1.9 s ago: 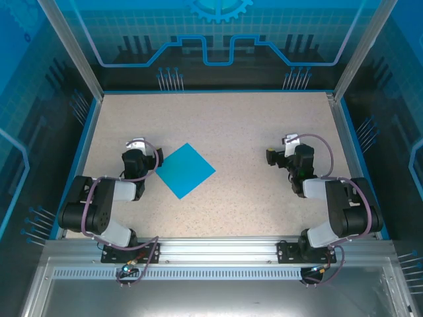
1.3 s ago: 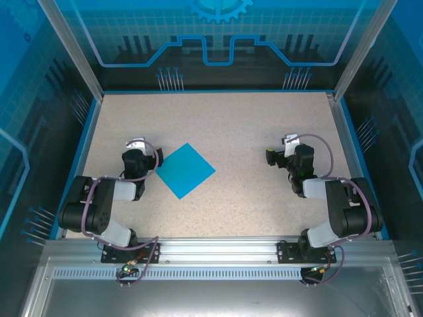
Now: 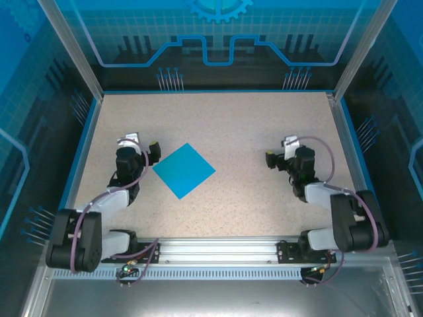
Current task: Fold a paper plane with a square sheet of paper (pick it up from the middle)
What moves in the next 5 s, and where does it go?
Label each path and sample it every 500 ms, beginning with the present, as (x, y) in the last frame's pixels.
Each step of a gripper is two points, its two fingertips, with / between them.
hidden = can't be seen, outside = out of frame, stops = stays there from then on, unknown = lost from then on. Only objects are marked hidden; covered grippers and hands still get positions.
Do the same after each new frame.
blue square paper sheet: (184, 170) (184, 170) (184, 170) (192, 171) (198, 173) (201, 174) (207, 174) (214, 174) (228, 175) (237, 175) (237, 175)
robot's left gripper: (130, 146)/(153, 143) (142, 139)/(161, 133) (181, 156)/(199, 151) (191, 162)/(209, 157) (206, 167)/(225, 165) (168, 159)/(188, 153) (160, 165)/(180, 159) (169, 166)/(187, 161) (186, 170)/(204, 167) (182, 166)/(201, 164) (180, 166)/(199, 164)
robot's right gripper: (270, 151)/(292, 147) (268, 140)/(287, 143) (239, 159)/(257, 161) (241, 161)/(259, 165) (242, 165)/(260, 170) (218, 169)/(232, 171) (198, 172)/(213, 174) (221, 172)/(236, 175) (236, 175)/(251, 178) (230, 171)/(248, 171) (225, 174)/(242, 170)

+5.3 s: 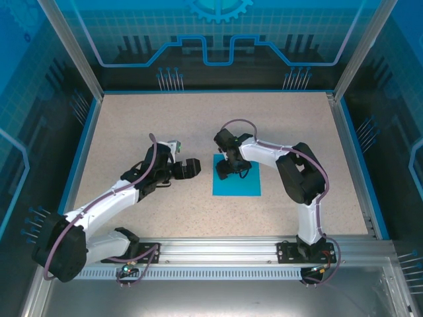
robot's right gripper: (225, 176)/(241, 169) (225, 169)/(247, 164) (226, 179)/(248, 175) (226, 179)/(246, 176) (227, 178)/(244, 176) (224, 177)/(246, 175) (225, 178)/(245, 175) (227, 177)/(243, 176) (224, 177)/(246, 175) (225, 179)/(245, 177) (226, 177)/(240, 176)

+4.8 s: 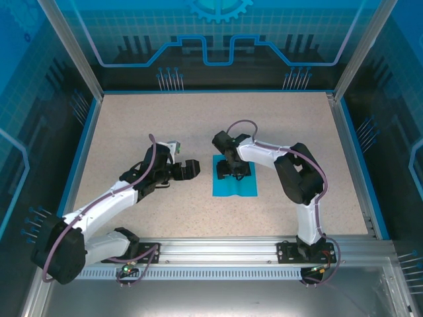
robot's left gripper: (178, 167)/(197, 166) (177, 167)/(197, 166) (177, 167)/(197, 166) (177, 167)/(196, 166) (178, 168)/(197, 165) (185, 173)/(203, 169) (189, 173)/(207, 167) (199, 173)/(215, 168) (203, 171)/(212, 168) (205, 171)/(212, 168) (210, 172)/(215, 170)
robot's right gripper: (225, 179)/(242, 177) (229, 177)/(238, 177) (223, 175)/(229, 175) (215, 173)/(221, 175) (226, 178)/(235, 181) (229, 180)/(241, 183) (231, 181)/(242, 183) (233, 182)/(246, 183) (230, 182)/(247, 183) stops

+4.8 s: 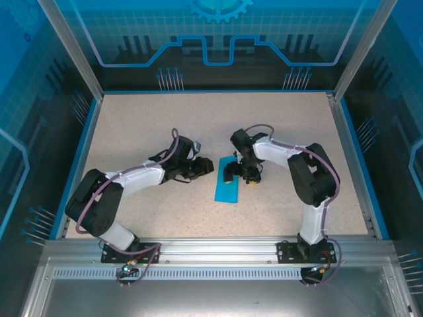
robot's left gripper: (207, 172)/(213, 169) (214, 172)/(216, 172) (217, 173)/(218, 173) (213, 168)/(214, 168) (214, 169)/(214, 169) (215, 173)/(216, 173) (215, 173)/(216, 173) (216, 172)/(216, 171) (212, 170)/(213, 170) (220, 173)/(220, 173) (220, 173)/(220, 173)

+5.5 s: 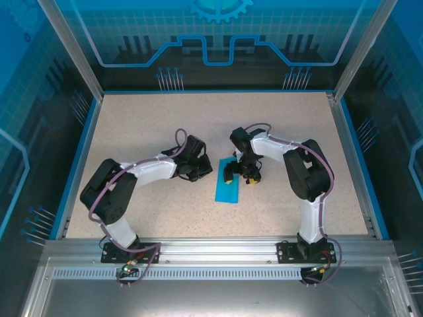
robot's left gripper: (209, 171)/(210, 171) (215, 171)/(215, 171) (221, 174)/(221, 174) (221, 176)/(221, 176) stops
robot's right gripper: (230, 185)/(249, 186) (230, 185)/(249, 186) (230, 185)/(249, 186) (230, 185)/(249, 186) (235, 178)/(249, 180) (234, 177)/(234, 177) (237, 186)/(237, 186) (236, 184)/(236, 184) (236, 191)/(236, 191) (234, 197)/(234, 197) (235, 199)/(235, 199)

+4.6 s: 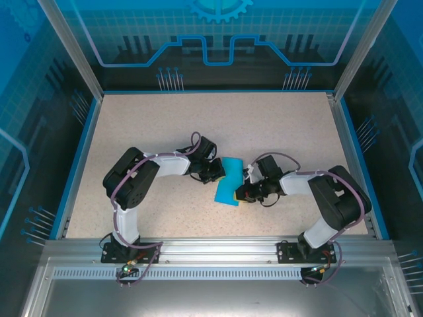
robot's right gripper: (234, 198)/(234, 198) (235, 199)/(235, 199) (235, 203)/(235, 203) (236, 204)/(236, 204) (242, 183)/(242, 183) (240, 181)/(240, 181) (241, 179)/(241, 179) (240, 178)/(240, 178) (241, 172)/(241, 172) stops

